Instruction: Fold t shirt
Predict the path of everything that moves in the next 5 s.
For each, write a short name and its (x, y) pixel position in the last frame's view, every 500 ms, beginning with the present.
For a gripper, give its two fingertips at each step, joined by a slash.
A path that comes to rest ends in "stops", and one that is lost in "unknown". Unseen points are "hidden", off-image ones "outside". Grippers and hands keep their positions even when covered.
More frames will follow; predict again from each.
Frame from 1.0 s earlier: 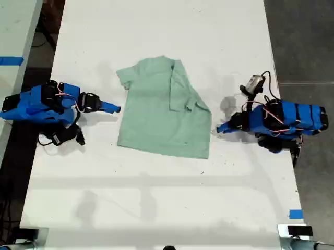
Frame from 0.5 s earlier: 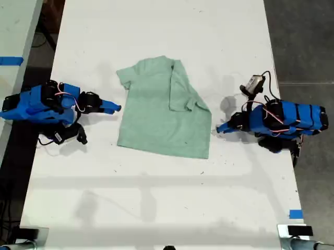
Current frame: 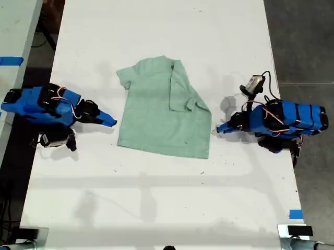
robot's left gripper: (114, 125)/(115, 124) (123, 62)/(130, 61) (123, 66)/(130, 65) (126, 62)/(126, 62) (171, 83)/(172, 83) (133, 43)/(133, 43) (116, 102)/(116, 102) (118, 106)/(118, 106) stops

